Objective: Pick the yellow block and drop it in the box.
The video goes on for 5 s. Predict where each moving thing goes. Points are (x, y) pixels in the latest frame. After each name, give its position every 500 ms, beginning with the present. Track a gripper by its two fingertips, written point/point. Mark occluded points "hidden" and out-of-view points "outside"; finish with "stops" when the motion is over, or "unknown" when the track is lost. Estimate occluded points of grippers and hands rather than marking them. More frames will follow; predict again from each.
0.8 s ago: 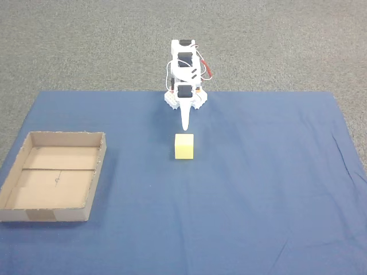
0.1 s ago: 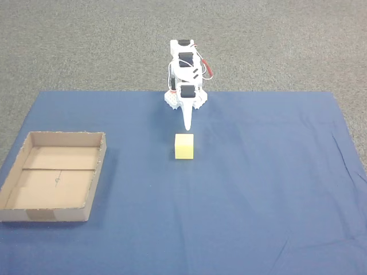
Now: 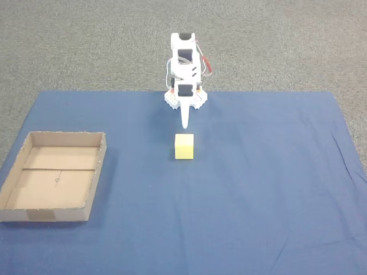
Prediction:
yellow block: (184, 146) (184, 146) (184, 146) (182, 140) (147, 140) (104, 142) (61, 144) (52, 153) (43, 163) stops
white robot gripper: (185, 128)/(185, 125) (176, 140)/(179, 131) (179, 154)/(181, 141) (178, 152)/(181, 138) (140, 150)/(148, 138) (93, 149)/(108, 138) (45, 148)/(67, 139) (106, 136)/(118, 130) (167, 123)/(169, 120) (184, 128)/(185, 125) (178, 129)/(178, 127)

